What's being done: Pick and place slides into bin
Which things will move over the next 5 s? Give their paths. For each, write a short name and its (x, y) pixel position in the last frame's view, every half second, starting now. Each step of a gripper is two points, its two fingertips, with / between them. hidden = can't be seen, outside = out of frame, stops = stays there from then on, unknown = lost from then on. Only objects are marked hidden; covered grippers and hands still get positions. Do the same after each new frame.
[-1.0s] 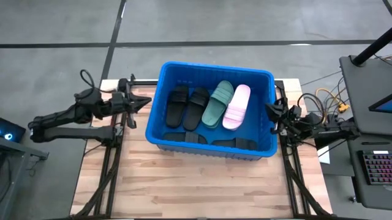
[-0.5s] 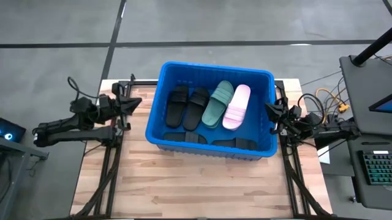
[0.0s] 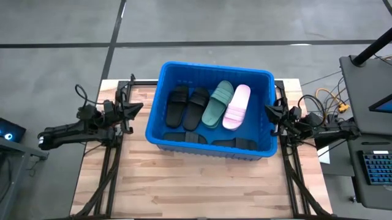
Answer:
robot's left gripper: (143, 103)/(143, 103) (148, 113)/(148, 113) (153, 117)/(153, 117) (155, 120)/(155, 120) stops
robot's right gripper: (264, 105)/(264, 105) (257, 115)/(257, 115) (254, 117)/(254, 117) (252, 121)/(252, 121) (252, 122)/(252, 122) (255, 118)/(255, 118) (258, 116)/(258, 116) stops

